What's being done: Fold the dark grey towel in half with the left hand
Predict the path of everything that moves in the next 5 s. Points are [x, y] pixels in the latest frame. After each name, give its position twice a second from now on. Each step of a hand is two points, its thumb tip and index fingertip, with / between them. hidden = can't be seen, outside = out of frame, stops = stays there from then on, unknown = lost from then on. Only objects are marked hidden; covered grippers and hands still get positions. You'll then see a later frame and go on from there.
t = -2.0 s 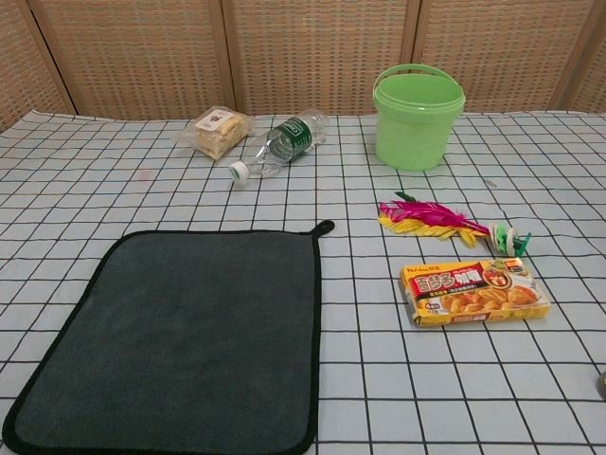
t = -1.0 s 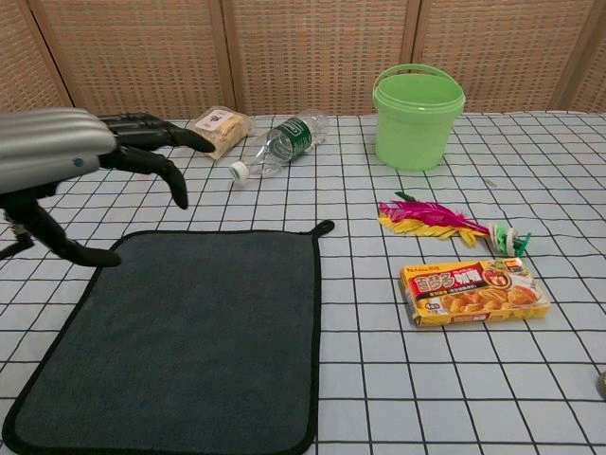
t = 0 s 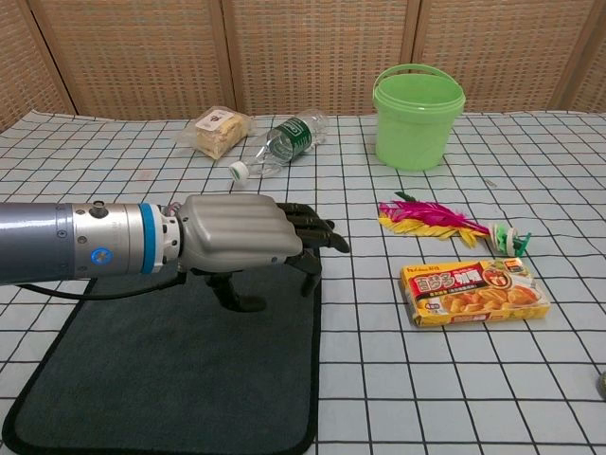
dark grey and yellow towel: [184, 345] [184, 345] [184, 345] [183, 345] [177, 344] [164, 343] [148, 341] [135, 338] [125, 336] [119, 335] [116, 334]
left robot hand: [263, 304]/[305, 294] [279, 317]/[317, 307] [289, 319]/[323, 310] [291, 320]/[315, 313] [274, 311]/[288, 305] [237, 298]/[248, 293] [166, 303]/[188, 296] [119, 311]/[146, 302] [87, 315]/[111, 306] [66, 314]/[88, 306] [53, 303]/[92, 272]

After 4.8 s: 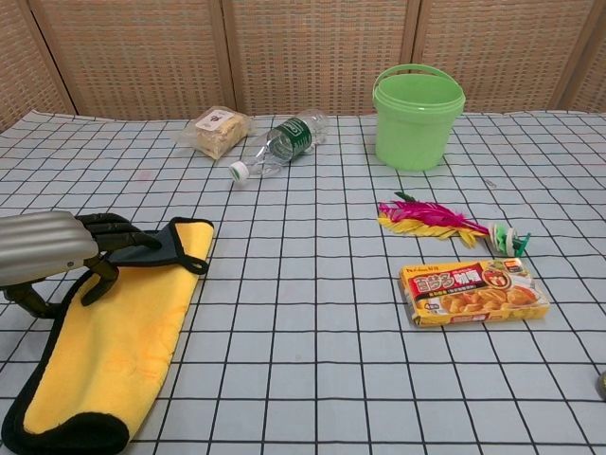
left robot hand: [61, 311]/[83, 302] [42, 290]/[106, 227] [20, 286]/[106, 187] [2, 352]/[45, 283] [2, 419]/[23, 390] [1, 439]/[20, 413] [8, 444]/[27, 419] [15, 443]/[34, 423] [15, 442]/[28, 428] [12, 440]/[20, 430] [5, 445]/[8, 435]

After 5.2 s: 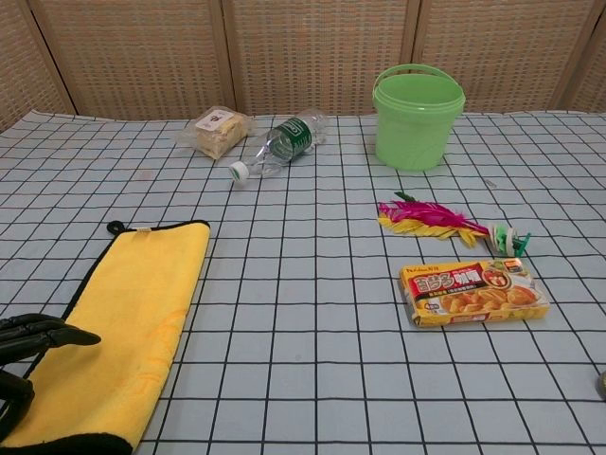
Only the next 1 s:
left robot hand: [0, 449]/[0, 439] [0, 417]/[70, 310] outside

